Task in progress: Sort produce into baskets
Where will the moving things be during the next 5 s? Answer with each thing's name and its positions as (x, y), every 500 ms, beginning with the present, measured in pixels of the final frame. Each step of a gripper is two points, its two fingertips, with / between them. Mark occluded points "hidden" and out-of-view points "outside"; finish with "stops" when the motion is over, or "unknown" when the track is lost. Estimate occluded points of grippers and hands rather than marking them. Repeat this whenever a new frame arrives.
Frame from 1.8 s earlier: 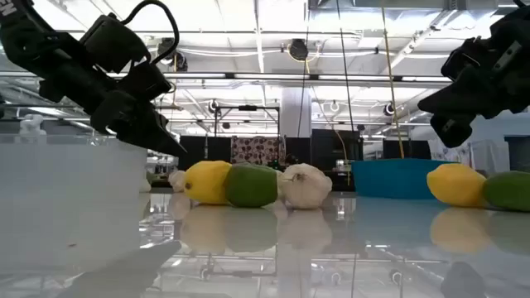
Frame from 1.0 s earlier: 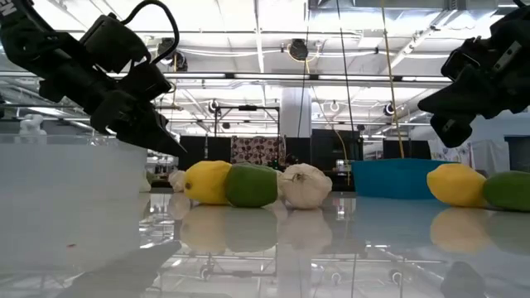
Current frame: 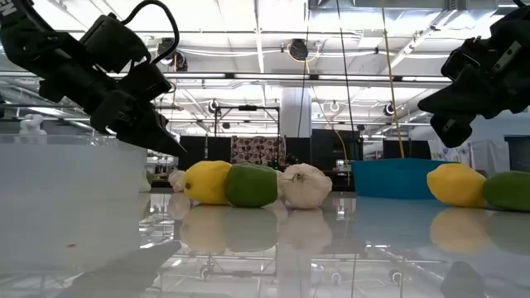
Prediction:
robot's left gripper: (185, 156)/(185, 156) (185, 156)/(185, 156) (185, 156)/(185, 156) (185, 156)/(185, 156) (215, 88)/(215, 87) (247, 15)/(247, 14) (263, 4)/outside (289, 95)/(281, 82) (283, 143)/(276, 135) (276, 173)/(269, 171) (265, 185)/(256, 187)
robot's right gripper: (418, 107)/(418, 107) (418, 107)/(418, 107) (418, 107)/(418, 107) (402, 74)/(402, 74) (404, 54)/(404, 54) (395, 36)/(395, 36) (344, 40)/(344, 40) (338, 68)/(338, 68) (342, 81)/(342, 81) (344, 101)/(344, 101) (338, 91)/(338, 91)

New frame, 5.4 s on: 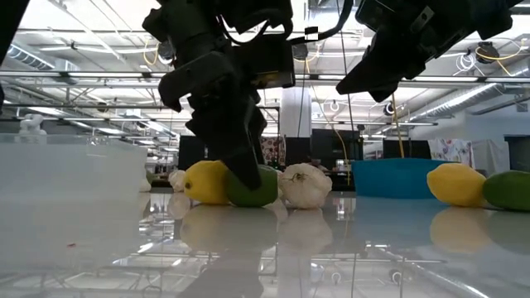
green lime: (252, 185) (204, 136) (145, 99) (108, 127) (72, 154) (42, 175) stops
robot's left gripper: (265, 185)/(257, 186) (273, 125)/(267, 121) (152, 105)/(149, 102) (112, 133)/(104, 133) (159, 108)/(156, 107) (142, 132)/(159, 133) (143, 155)/(161, 158) (125, 170)/(142, 175) (137, 178)/(152, 182) (128, 188)/(142, 193) (135, 189)/(144, 192)
robot's right gripper: (338, 91)/(338, 91) (338, 91)/(338, 91) (339, 92)/(339, 92) (340, 94)/(340, 94) (334, 91)/(334, 91) (336, 93)/(336, 93) (345, 107)/(345, 107) (358, 110)/(358, 110) stops

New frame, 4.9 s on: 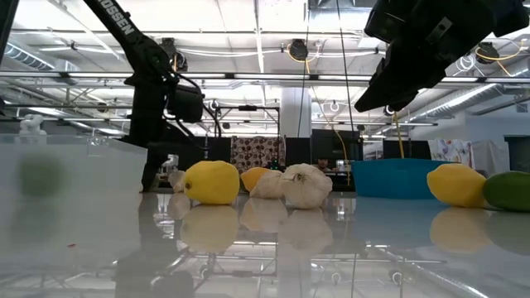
green lime: (41, 175) (41, 175) (41, 175) (31, 175) (17, 175) stops
green lime: hidden (150, 140) (128, 99) (97, 134) (88, 179) stops
robot's left gripper: (133, 189)/(144, 193) (150, 147)/(159, 145) (120, 106)/(126, 95) (90, 136)/(86, 129) (98, 135)/(91, 123) (225, 111)/(220, 111) (253, 144)/(246, 147) (254, 173)/(243, 176) (255, 182)/(244, 186) (255, 180)/(247, 183) (232, 122)/(229, 117)
robot's right gripper: (357, 109)/(357, 109) (357, 108)/(357, 108) (355, 108)/(355, 108) (354, 108)/(354, 108) (352, 109)/(352, 109) (351, 109)/(351, 109) (350, 109)/(350, 109) (362, 124)/(362, 124) stops

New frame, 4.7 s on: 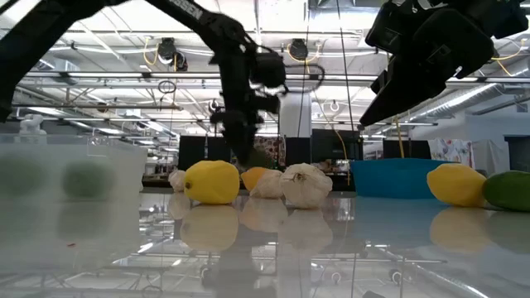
green lime: (256, 161) (233, 94) (175, 64) (135, 64) (99, 92) (64, 120) (43, 154) (37, 175) stops
robot's left gripper: (248, 159)/(242, 161) (222, 101)/(218, 94) (168, 79)/(157, 64) (121, 78)/(120, 63) (68, 87)/(78, 84) (27, 125)/(32, 130) (41, 131)/(46, 138) (87, 83)/(101, 68) outside outside outside
robot's right gripper: (362, 124)/(362, 124) (356, 118)/(356, 118) (362, 109)/(362, 109) (399, 79)/(399, 79) (393, 69)/(393, 69) stops

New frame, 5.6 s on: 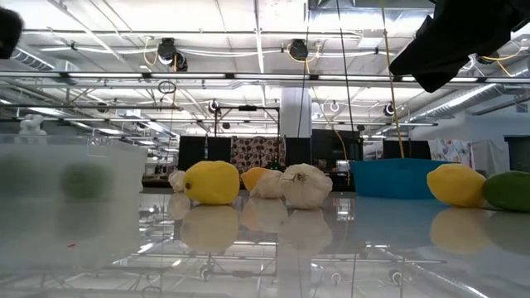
green lime: hidden hidden hidden (39, 96) (97, 89) (101, 155) (98, 178) stops
green lime: (513, 191) (513, 191) (513, 191) (513, 191) (513, 191) (513, 191) (513, 191) (513, 191) (513, 191) (512, 187) (508, 178)
robot's left gripper: outside outside outside (36, 115)/outside (123, 88)/(107, 88) (92, 116)/(77, 115) (133, 103)/(128, 102) outside outside (217, 16)/(227, 2) (183, 39)/(192, 27)
robot's right gripper: (393, 71)/(393, 71) (382, 94)/(382, 94) (369, 95)/(369, 95) (369, 95)/(369, 95) (376, 98)/(376, 98) (396, 120)/(396, 120) (455, 119)/(455, 119) (510, 129)/(506, 145) (511, 166)/(519, 179) (514, 188)/(522, 197) (515, 172)/(519, 180)

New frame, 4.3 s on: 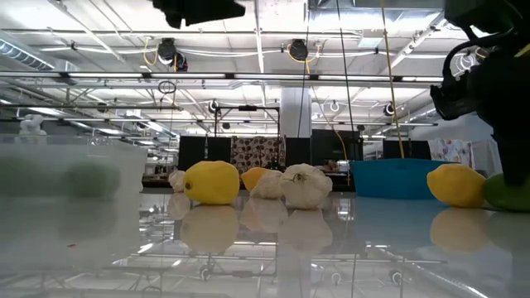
green lime: (513, 191) (510, 182) (427, 162) (292, 134) (157, 107) (68, 141) (42, 172) (38, 174) stops
robot's left gripper: (246, 9)/outside (191, 28)/(199, 13) (160, 54)/(177, 46) (146, 68)/(167, 66) (145, 71)/(166, 70) (153, 83)/(173, 83) (157, 96)/(176, 96) (194, 104)/(207, 101) (249, 75)/(253, 61) (288, 101)/(293, 90) (286, 113)/(290, 104)
robot's right gripper: (514, 186)/(522, 194) (528, 188)/outside (409, 76)/(414, 96) (227, 27)/(231, 50) (117, 66)/(129, 83) (105, 93)/(122, 109) (153, 107)/(168, 122) (301, 104)/(304, 115) (405, 111)/(405, 116) (473, 145)/(449, 153) (464, 150)/(433, 157)

